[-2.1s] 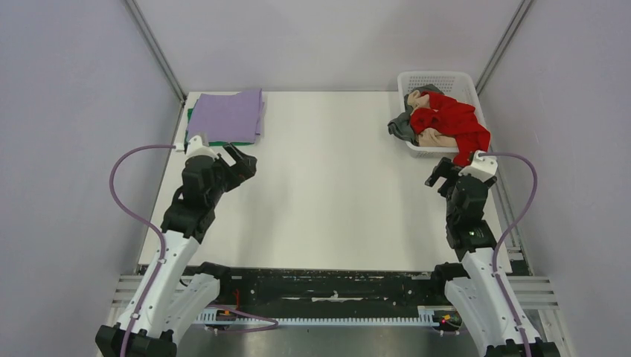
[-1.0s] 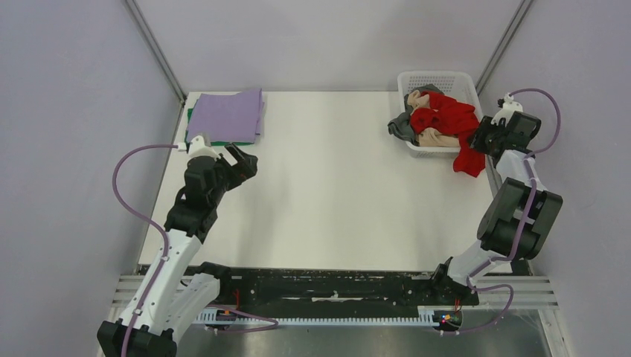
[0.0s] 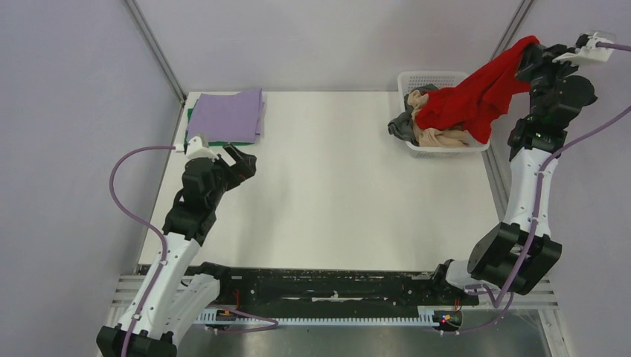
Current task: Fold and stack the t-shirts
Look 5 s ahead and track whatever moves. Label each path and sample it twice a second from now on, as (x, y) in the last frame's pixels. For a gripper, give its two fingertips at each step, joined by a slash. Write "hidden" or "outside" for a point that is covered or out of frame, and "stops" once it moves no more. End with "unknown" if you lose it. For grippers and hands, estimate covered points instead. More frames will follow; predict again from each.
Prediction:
red t-shirt: (473, 97) (391, 122) (309, 148) (311, 161) (314, 174) (317, 188) stops
robot's left gripper: (231, 168)/(253, 156) (231, 168)/(254, 156) (232, 174)/(254, 160) (234, 191)/(255, 175) (271, 227)/(295, 220) (283, 227)/(308, 222) (289, 218)/(312, 212) (294, 219)/(316, 215) (299, 208)/(321, 204) (301, 210)/(308, 209) (305, 202)/(305, 202)
robot's right gripper: (533, 41)/(534, 42) outside (335, 74)/(335, 74) (367, 170)/(384, 165) (394, 181)/(424, 182) (393, 179)/(423, 180) (390, 180)/(419, 181) (390, 181)/(419, 182) (391, 181)/(420, 182) (391, 183)/(420, 184) (397, 200)/(425, 203)

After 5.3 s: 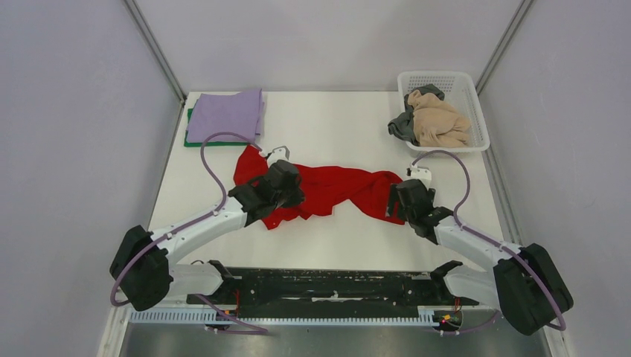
red t-shirt: (315, 188) (315, 188) (314, 188) (309, 159) (290, 158) (273, 202) (318, 223) (321, 216) (323, 209) stops
robot's left gripper: (303, 194)/(303, 194) (300, 190)/(300, 190) (287, 177)/(287, 177) (230, 116)/(230, 116) (135, 100)/(135, 100) (107, 104)/(107, 104) (244, 114)/(244, 114) (260, 125)/(260, 125) (258, 115)/(282, 109) (261, 136)/(286, 128) (272, 153)/(294, 145)
robot's right gripper: (391, 206)/(415, 209) (388, 209)/(404, 210) (400, 201)/(400, 201) (419, 137)/(419, 137) (455, 98)/(455, 98) (467, 104)/(467, 103) (400, 136)/(400, 136) (393, 140)/(394, 140) (381, 127)/(404, 123) (364, 134)/(391, 128) (363, 154)/(388, 148)

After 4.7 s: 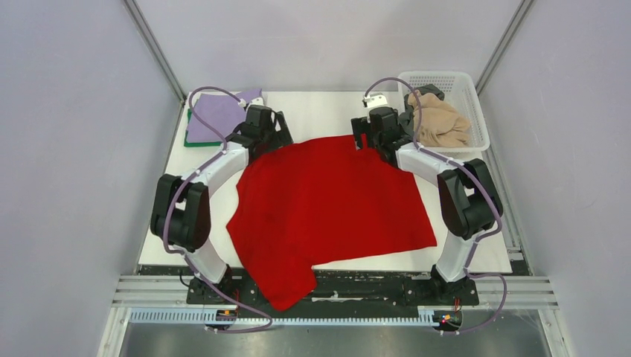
red t-shirt: (323, 209) (324, 209) (325, 207) (325, 205) (324, 205) (326, 200) (329, 194) (331, 188) stops
robot's left gripper: (265, 146)/(289, 138) (273, 154)/(296, 145) (282, 137)/(303, 129) (300, 111)/(320, 102) (288, 128)/(312, 122) (278, 160)/(301, 153) (286, 142)/(308, 134) (294, 132)/(315, 124) (278, 144)/(302, 135) (265, 228)/(293, 224) (262, 271)/(281, 271)
robot's right gripper: (362, 137)/(388, 130) (366, 160)/(391, 155) (371, 161)/(396, 159) (373, 162)/(399, 160) (384, 159)/(410, 157) (377, 156)/(402, 155) (393, 153)/(418, 157) (398, 151)/(423, 156) (373, 159)/(398, 158) (386, 176)/(412, 177) (408, 182)/(435, 191)

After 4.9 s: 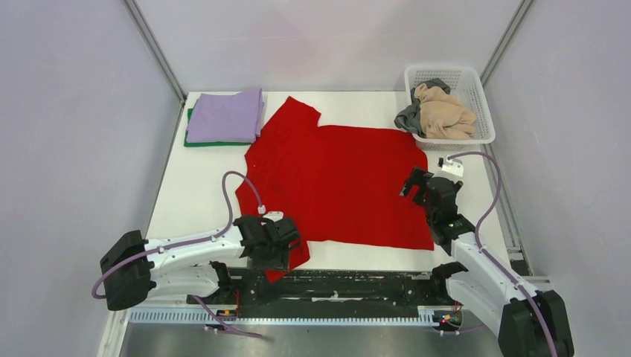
red t-shirt: (331, 187) (331, 187) (330, 188) (328, 194) (328, 194) (328, 194) (329, 192) (331, 181) (332, 173) stops
robot's left gripper: (262, 269)/(283, 269) (272, 276)/(280, 276) (269, 278)/(269, 278) (272, 291)/(272, 291) (273, 289)/(273, 289) (274, 286)/(274, 286) (289, 262)/(289, 262) (293, 205)/(293, 205) (280, 175)/(280, 175) (277, 160)/(277, 160) (262, 138)/(287, 132)
robot's right gripper: (406, 180)/(433, 189) (416, 188)/(442, 200) (419, 214)/(446, 227) (420, 233)/(445, 246) (420, 239)/(440, 250) (423, 241)/(431, 245) (423, 232)/(423, 232) (419, 207)/(420, 207) (423, 191)/(423, 191) (422, 183)/(424, 184) (417, 158)/(442, 173)

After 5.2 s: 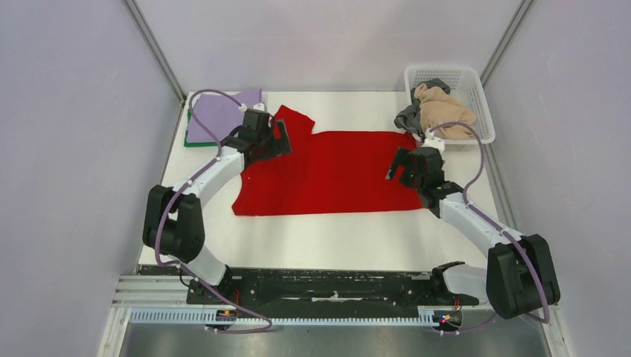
red t-shirt: (330, 170) (329, 172) (323, 191) (317, 203) (317, 212) stops
robot's left gripper: (266, 155)/(290, 148) (272, 187)/(294, 179) (263, 212)/(285, 202) (256, 224)/(278, 212) (253, 230)/(275, 218) (251, 213)/(274, 199) (259, 155)/(281, 143) (262, 146)/(277, 140) (263, 147)/(272, 145) (268, 154)/(268, 154) (269, 158)/(269, 158)
robot's right gripper: (390, 169)/(416, 176) (373, 195)/(398, 195) (372, 218)/(396, 219) (369, 234)/(392, 234) (368, 245)/(390, 245) (365, 226)/(389, 224) (384, 185)/(411, 189) (391, 185)/(419, 188) (394, 184)/(422, 187) (401, 186)/(429, 191) (398, 166)/(421, 172)

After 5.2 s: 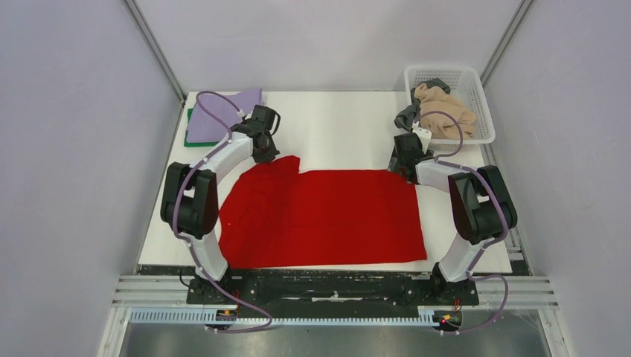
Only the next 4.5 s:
red t-shirt: (317, 216) (317, 217) (318, 220) (320, 223) (320, 228) stops
robot's left gripper: (270, 159)/(270, 159) (268, 163)/(268, 163) (265, 172)/(265, 172) (256, 186)/(256, 186) (247, 204)/(247, 204) (243, 224)/(243, 224) (246, 256)/(265, 244) (257, 229)/(281, 216) (273, 230)/(298, 222) (292, 245)/(317, 247)
robot's right gripper: (399, 167)/(418, 172) (407, 170)/(410, 171) (406, 170)/(407, 170) (407, 175)/(408, 176) (409, 180)/(410, 180) (410, 188)/(411, 188) (407, 199)/(431, 204) (417, 197)/(446, 206) (387, 196)/(413, 196) (376, 200)/(400, 197)

